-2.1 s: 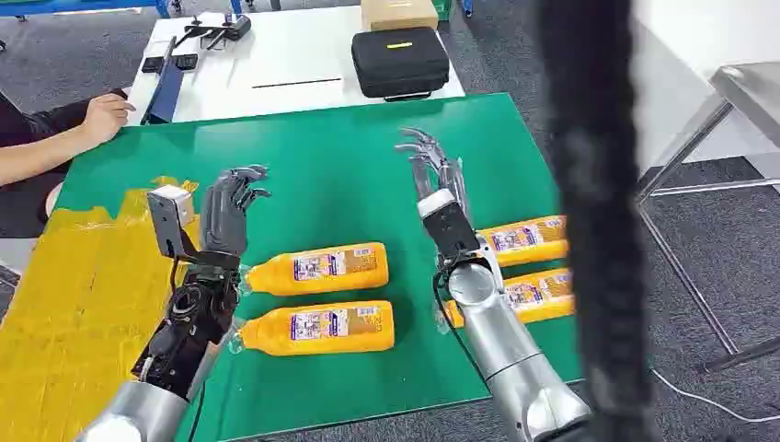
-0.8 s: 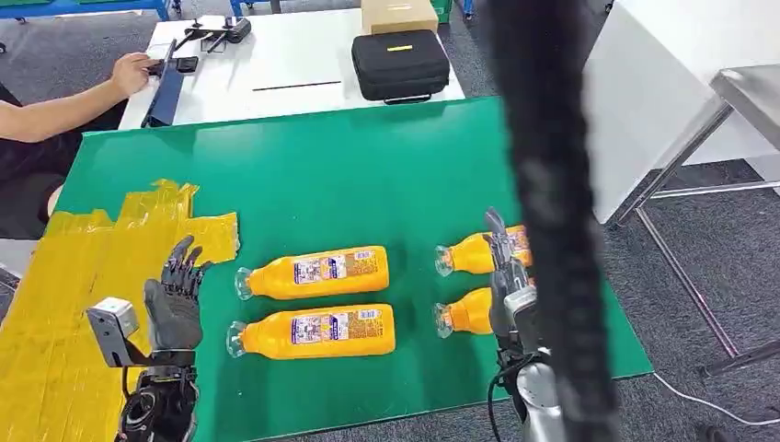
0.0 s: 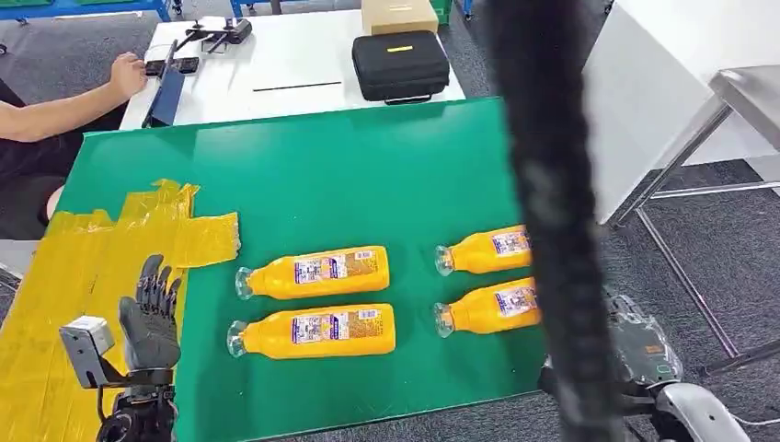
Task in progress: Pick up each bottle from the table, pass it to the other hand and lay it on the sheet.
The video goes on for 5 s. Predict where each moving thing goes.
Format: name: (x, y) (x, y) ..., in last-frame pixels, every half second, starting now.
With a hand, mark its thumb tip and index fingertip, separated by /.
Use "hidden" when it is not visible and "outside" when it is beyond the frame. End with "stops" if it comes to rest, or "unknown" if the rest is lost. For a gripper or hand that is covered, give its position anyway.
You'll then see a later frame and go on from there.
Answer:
orange juice bottle: (517, 302) (517, 302) (517, 302) (517, 300) (518, 291) (518, 289) (519, 291) (521, 295) (493, 221) (457, 128) (363, 149)
left robot hand: (126, 300)/(157, 256) (128, 298)/(160, 255) (135, 289)/(168, 248) (143, 283)/(175, 244) (149, 280)/(182, 242) (152, 279)/(185, 242) (153, 276)/(186, 240) (152, 272)/(186, 236) (191, 262)/(210, 226) (239, 252)/(239, 215) (250, 239)/(247, 212)
right robot hand: (563, 330)/(583, 287) (573, 307)/(587, 262) (548, 315)/(568, 271) (551, 324)/(563, 276) (547, 313)/(559, 267) (546, 311)/(560, 265) (547, 312)/(557, 267) (548, 314)/(550, 271) (518, 255)/(519, 206) (479, 181)/(483, 122) (397, 195)/(403, 146)
human hand: (143, 74)/(145, 62) (146, 73)/(150, 61) (156, 57)/(169, 48) (156, 60)/(168, 54) (167, 65)/(191, 62) (152, 72)/(173, 67) (145, 76)/(163, 68) (147, 76)/(164, 67) (146, 78)/(157, 68) (144, 81)/(147, 68) (147, 77)/(154, 66)

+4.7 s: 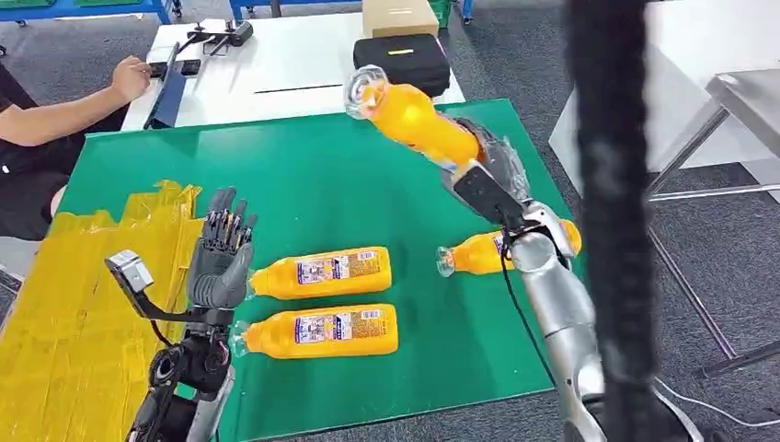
orange juice bottle: (417, 122) (336, 163) (255, 203) (218, 231) (219, 246) (189, 235) (128, 254) (106, 304) (119, 325) stops
orange juice bottle: (317, 331) (317, 331) (317, 331) (317, 331) (317, 331) (317, 331) (317, 331) (317, 331) (321, 331) (328, 326) (331, 322)
left robot hand: (250, 244)/(255, 216) (250, 237)/(243, 210) (251, 229)/(232, 204) (249, 235)/(228, 207) (246, 250)/(228, 217) (226, 242)/(173, 220) (176, 264)/(125, 228) (157, 308)/(132, 262) (170, 319)/(148, 269) (169, 308)/(147, 254) (165, 302)/(142, 252)
right robot hand: (446, 173)/(452, 120) (373, 206)/(378, 159) (300, 238)/(304, 198) (263, 265)/(267, 229) (258, 284)/(264, 249) (287, 281)/(287, 237) (324, 291)/(317, 242) (336, 326)/(322, 282) (337, 355)/(317, 313) (345, 355)/(326, 311) (347, 350)/(332, 303)
human hand: (146, 78)/(152, 67) (147, 77)/(154, 66) (148, 76)/(156, 64) (149, 77)/(159, 66) (149, 79)/(163, 70) (149, 78)/(163, 69) (149, 77)/(163, 68) (149, 78)/(163, 68) (151, 82)/(163, 72) (123, 100)/(133, 87) (71, 167)/(81, 167)

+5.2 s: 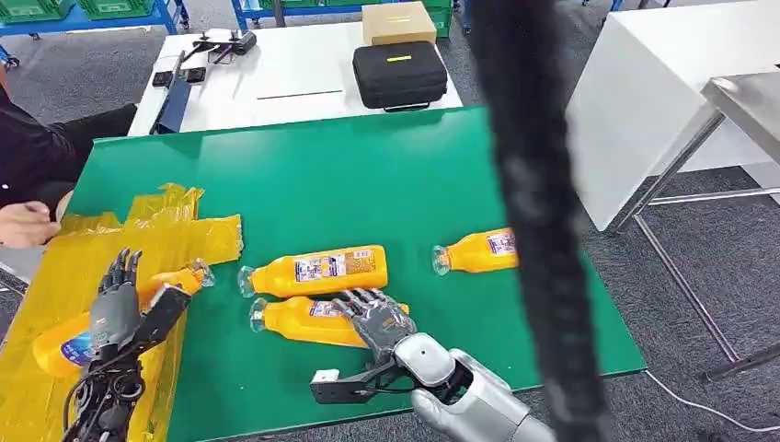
orange juice bottle: (118, 324) (119, 327) (141, 361) (136, 366) (130, 280) (130, 212) (130, 145) (130, 105) stops
orange juice bottle: (331, 322) (334, 322) (331, 320) (356, 238) (351, 149) (332, 145) (313, 141) (307, 146) (292, 180) (258, 192) (228, 221)
left robot hand: (162, 299)/(139, 252) (112, 265)/(87, 233) (73, 258)/(96, 216) (117, 278)/(132, 232) (189, 254)/(204, 222) (195, 243)/(207, 217) (202, 232)/(210, 211) (207, 225)/(214, 207) (214, 222)/(225, 203) (220, 220)/(228, 202) (217, 224)/(209, 195)
right robot hand: (347, 349)/(333, 302) (351, 349)/(340, 300) (353, 348)/(345, 298) (383, 305)/(392, 238) (380, 215)/(380, 148) (361, 210)/(364, 144) (341, 206)/(347, 140) (332, 208)/(343, 142) (322, 236)/(327, 173) (298, 249)/(296, 183) (275, 275)/(267, 209)
human hand: (49, 215)/(58, 228) (61, 281)/(51, 305) (76, 293)/(80, 330) (100, 309)/(107, 336) (100, 258)/(97, 281) (117, 210)/(122, 228) (134, 163)/(146, 175) (134, 132)/(149, 139) (97, 125)/(104, 120) (104, 125)/(112, 120) (104, 125)/(112, 120)

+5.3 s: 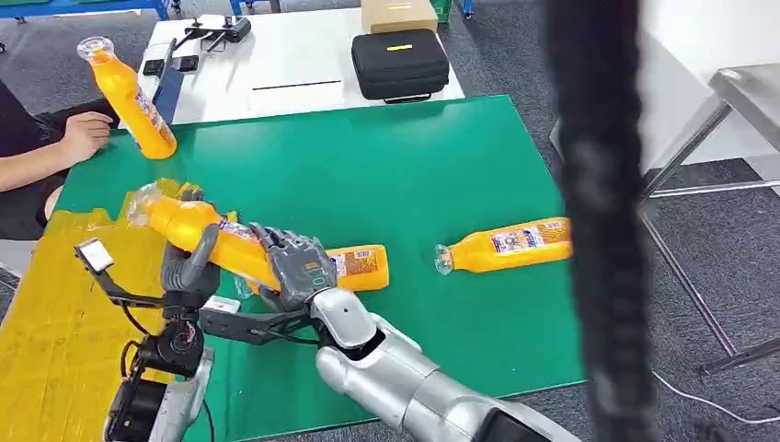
orange juice bottle: (210, 239) (208, 245) (208, 241) (136, 223) (22, 232) (156, 271) (171, 277) (183, 280) (185, 273) stops
orange juice bottle: (317, 272) (317, 272) (317, 272) (317, 272) (317, 272) (317, 272) (328, 274) (337, 274) (341, 274) (348, 274) (352, 237)
left robot hand: (214, 226)/(197, 190) (205, 228)/(197, 200) (203, 223)/(195, 200) (141, 204)/(104, 183) (74, 209)/(30, 198) (205, 266)/(186, 228) (229, 268)/(214, 226) (248, 267)/(234, 224) (238, 256)/(220, 218) (209, 230)/(188, 200) (190, 233)/(184, 200)
right robot hand: (261, 291)/(250, 225) (259, 296)/(248, 232) (265, 296)/(258, 231) (299, 284)/(302, 223) (356, 260)/(357, 211) (380, 281)/(378, 236) (364, 273)/(361, 224) (351, 272)/(346, 222) (357, 299)/(343, 250) (370, 302)/(356, 249) (374, 274)/(369, 221)
human hand: (104, 125)/(112, 120) (104, 125)/(112, 120) (104, 125)/(111, 120) (105, 125)/(113, 120) (106, 125)/(115, 120) (104, 125)/(112, 120) (105, 127)/(113, 122) (106, 128)/(114, 123) (106, 128)/(113, 123) (107, 136)/(114, 133) (126, 182)/(128, 190)

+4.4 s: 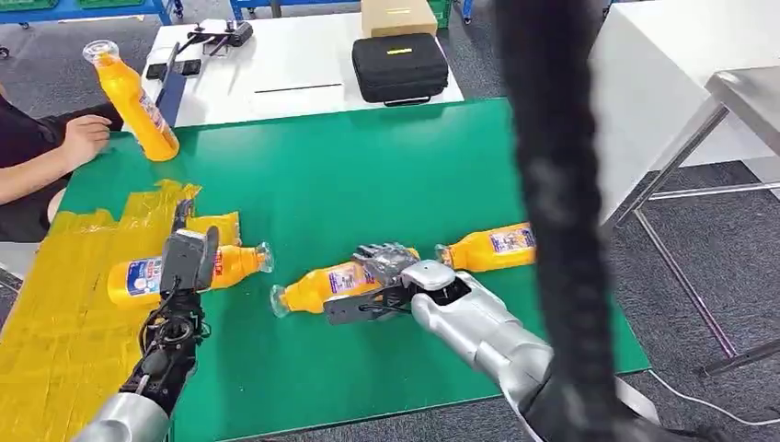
orange juice bottle: (186, 272) (186, 272) (186, 272) (176, 252) (149, 201) (122, 149) (117, 139) stops
orange juice bottle: (347, 281) (351, 244) (355, 208) (340, 190) (296, 200) (252, 210) (239, 223) (233, 237) (232, 237) (216, 235) (185, 236)
left robot hand: (213, 230)/(189, 200) (194, 232)/(185, 200) (175, 235)/(181, 200) (176, 234)/(186, 196) (209, 226)/(201, 187) (242, 219)/(217, 178) (235, 220)/(223, 188) (219, 223)/(226, 202) (215, 217)/(220, 200) (197, 210)/(193, 196) (172, 209)/(157, 197)
right robot hand: (369, 308)/(353, 255) (373, 280)/(367, 227) (377, 252)/(380, 198) (365, 237)/(372, 184) (330, 242)/(334, 191) (295, 246)/(295, 198) (283, 258)/(282, 206) (277, 273)/(276, 214) (280, 273)/(280, 216) (314, 255)/(313, 197) (384, 223)/(378, 158)
human hand: (104, 127)/(111, 122) (122, 173)/(125, 178) (141, 218)/(140, 235) (143, 229)/(141, 251) (118, 189)/(121, 208) (94, 148)/(101, 165) (91, 137)/(101, 151) (94, 133)/(106, 145) (95, 132)/(107, 144) (96, 125)/(109, 131) (108, 103)/(122, 96)

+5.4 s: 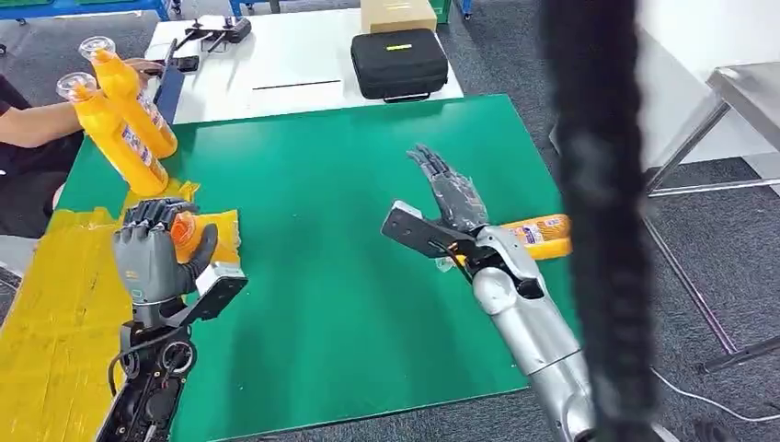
orange juice bottle: (183, 241) (199, 228) (238, 255) (250, 283) (247, 281) (247, 281) (132, 267) (76, 229) (52, 118) (74, 114) (74, 114)
orange juice bottle: (513, 247) (513, 247) (513, 247) (513, 247) (513, 247) (513, 247) (513, 247) (515, 246) (524, 248) (531, 259) (531, 261)
left robot hand: (212, 226)/(195, 206) (227, 214)/(216, 192) (280, 256)/(274, 214) (292, 293)/(288, 238) (208, 265)/(208, 219) (68, 256)/(73, 193) (37, 258)/(50, 186) (42, 252)/(53, 182) (41, 249)/(53, 181) (44, 245)/(58, 178) (44, 242)/(61, 177)
right robot hand: (418, 220)/(408, 153) (469, 220)/(457, 160) (475, 226)/(460, 166) (465, 222)/(447, 165) (489, 242)/(479, 189) (554, 268)/(567, 221) (548, 250)/(541, 197) (531, 252)/(517, 203) (536, 271)/(529, 224) (544, 282)/(541, 230) (544, 284)/(545, 238)
human hand: (149, 77)/(163, 67) (158, 88)/(173, 77) (129, 101)/(139, 91) (60, 132)/(69, 129) (75, 185)/(86, 197) (186, 241)/(189, 258) (67, 238)/(73, 260) (50, 213)/(58, 241) (66, 137)/(92, 151) (77, 121)/(93, 130) (144, 77)/(158, 70)

